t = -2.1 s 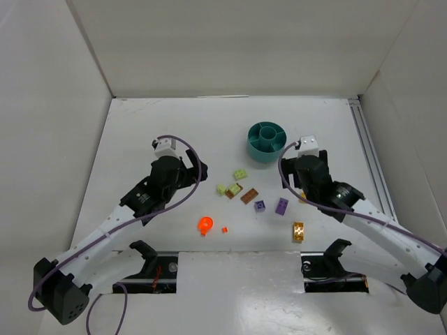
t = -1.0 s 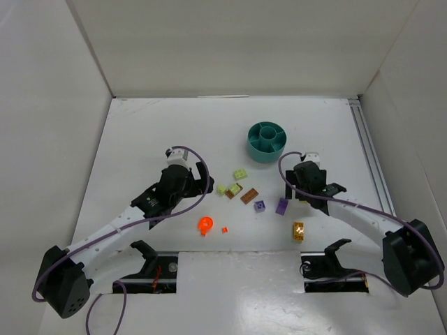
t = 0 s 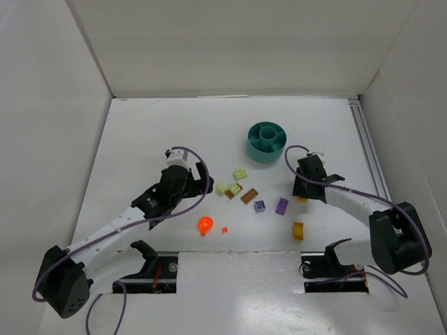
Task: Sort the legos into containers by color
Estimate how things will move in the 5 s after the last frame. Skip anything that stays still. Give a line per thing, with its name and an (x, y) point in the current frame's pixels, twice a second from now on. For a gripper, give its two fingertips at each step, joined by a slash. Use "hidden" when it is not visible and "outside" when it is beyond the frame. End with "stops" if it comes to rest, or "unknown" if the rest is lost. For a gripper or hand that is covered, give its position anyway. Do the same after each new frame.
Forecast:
small yellow brick: (302, 198) (300, 195) hidden hidden (273, 135) (277, 135) hidden (277, 146) stops
robot's left gripper: (189, 183)/(212, 180) (189, 183)/(212, 180) (190, 182)/(213, 180) (190, 183)/(213, 180) (191, 182)/(214, 180) (192, 182)/(214, 181) (192, 183)/(215, 181) (231, 190)/(254, 197) (281, 220)/(303, 232) (291, 222)/(309, 230) (297, 223)/(304, 227)
robot's right gripper: (296, 192)/(306, 193) (293, 185)/(301, 185) (273, 134)/(281, 131) (270, 130)/(275, 124) (269, 138)/(273, 132) (271, 138)/(275, 132) (270, 139)/(278, 129) (307, 134)/(332, 129) (347, 171)/(376, 179) (349, 174)/(378, 182) (351, 174)/(380, 183)

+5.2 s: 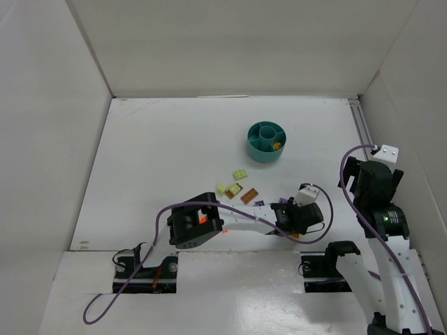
long yellow brick: (295, 230) hidden hidden hidden (286, 135) (286, 138) (285, 138) (284, 137) hidden (279, 141) (279, 141)
robot's left gripper: (296, 221)/(302, 224) (271, 161)/(279, 162) (272, 122)/(279, 123) (281, 116)/(287, 120) (289, 126)/(293, 131) (288, 129)/(292, 134) (286, 125)/(290, 130) (282, 126)/(290, 136) (277, 111)/(293, 129) (210, 150)/(234, 148) (186, 189)/(209, 182)
robot's right gripper: (351, 174)/(380, 183) (347, 169)/(376, 175) (341, 168)/(370, 172) (341, 168)/(370, 172) (342, 166)/(372, 171) (341, 165)/(371, 169) (341, 165)/(370, 168) (340, 165)/(369, 168) (332, 165)/(361, 165) (298, 175)/(320, 166) (279, 193)/(299, 192)

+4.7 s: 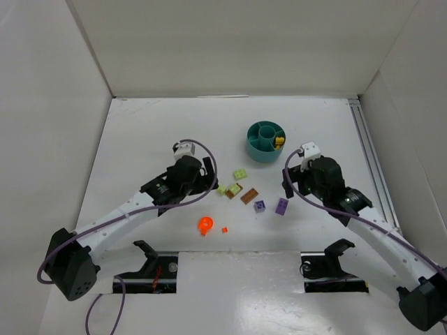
long purple brick: (281, 206) (281, 206) (281, 206) (281, 205) hidden (277, 112) (275, 113) (274, 116) (274, 121) hidden hidden
robot's left gripper: (193, 184)/(217, 179) (184, 193)/(207, 185) (186, 191)/(209, 183) (186, 192)/(209, 185) (188, 190)/(210, 184) (192, 182)/(215, 179) (196, 177)/(219, 174) (196, 175)/(220, 172) (194, 174)/(218, 170) (193, 174)/(217, 170) (191, 181)/(214, 176)
robot's right gripper: (283, 183)/(304, 175) (279, 198)/(298, 199) (276, 201)/(287, 203) (279, 200)/(285, 201) (276, 158)/(283, 155) (274, 115)/(279, 110) (273, 115)/(278, 111) (272, 118)/(277, 114) (271, 123)/(276, 120) (269, 124)/(279, 117) (261, 158)/(277, 146)

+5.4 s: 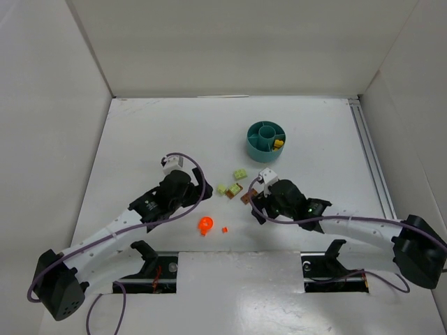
robot's left gripper: (189, 195)/(211, 188) (186, 202)/(208, 193) (188, 200)/(210, 192) (194, 184)/(217, 179) (192, 171)/(215, 166) (193, 171)/(216, 166) (193, 170)/(216, 166) (194, 178)/(216, 174) (208, 187)/(226, 181) (212, 191)/(225, 185) (219, 191)/(224, 189)
robot's right gripper: (252, 212)/(266, 201) (254, 209)/(267, 204) (257, 194)/(264, 191) (288, 130)/(295, 128) (274, 124)/(280, 121) (271, 126)/(279, 123) (272, 125)/(282, 121) (288, 129)/(304, 123) (304, 166)/(322, 162) (317, 172)/(336, 169) (318, 172)/(338, 169)

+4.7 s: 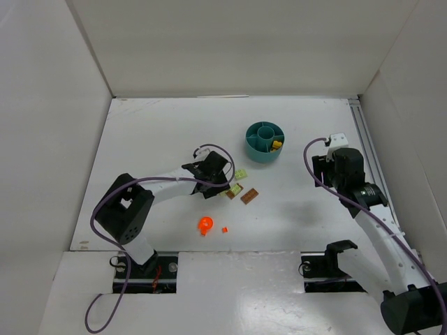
lime green brick: (221, 189) hidden hidden hidden hidden hidden (259, 150) (259, 150) (259, 150) (259, 150) hidden
lime green brick: (235, 188) (235, 188) (235, 188) (235, 188) (235, 188) (235, 188) (235, 188) hidden hidden hidden (225, 183)
flat brown brick: (234, 191) (234, 191) (234, 191) (234, 191) (234, 191) (234, 191) (234, 191) (234, 191) (234, 191) (229, 187) (225, 186)
robot's left gripper: (217, 192)/(226, 188) (220, 184)/(225, 182) (247, 137)/(253, 136) (252, 136)/(257, 136) (254, 138)/(262, 138) (251, 139)/(264, 139) (199, 163)/(223, 158) (178, 197)/(200, 187) (179, 198)/(201, 188) (192, 196)/(211, 191) (210, 187)/(221, 190)
robot's right gripper: (318, 172)/(338, 169) (317, 172)/(337, 168) (317, 169)/(340, 164) (318, 168)/(342, 163) (318, 168)/(342, 164) (316, 168)/(340, 163) (265, 184)/(278, 170) (229, 191)/(239, 179) (232, 191)/(236, 187) (228, 179)/(233, 174) (224, 188)/(227, 182)

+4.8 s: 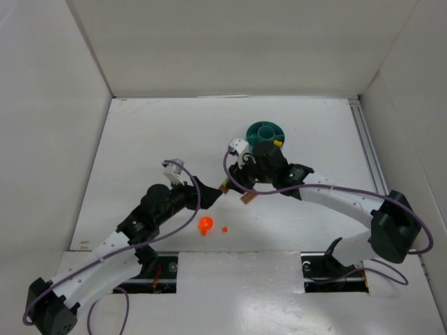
lime green brick: (226, 183) (224, 182) (222, 183) (229, 175) hidden hidden hidden hidden hidden (255, 146) (255, 146)
flat brown brick: (226, 186) (222, 187) (220, 188) (215, 184) (209, 183) (206, 181) (204, 180) (202, 179) (201, 178) (217, 150) (254, 116)
robot's left gripper: (206, 189)/(220, 190) (213, 189)/(221, 192) (215, 190)/(220, 191) (216, 188)/(216, 189) (206, 191)/(207, 191) (205, 183)/(206, 183) (204, 183)/(205, 183) (202, 182)/(203, 182) (201, 182)/(203, 182) (212, 160)/(214, 160) (258, 114)/(259, 114)
robot's right gripper: (226, 185)/(230, 179) (222, 187)/(225, 182) (221, 188)/(223, 182) (223, 186)/(226, 180) (253, 150)/(258, 145) (258, 144)/(264, 139) (256, 143)/(262, 138) (255, 145)/(261, 140) (255, 145)/(265, 138) (266, 137)/(283, 129) (314, 156)/(342, 153)

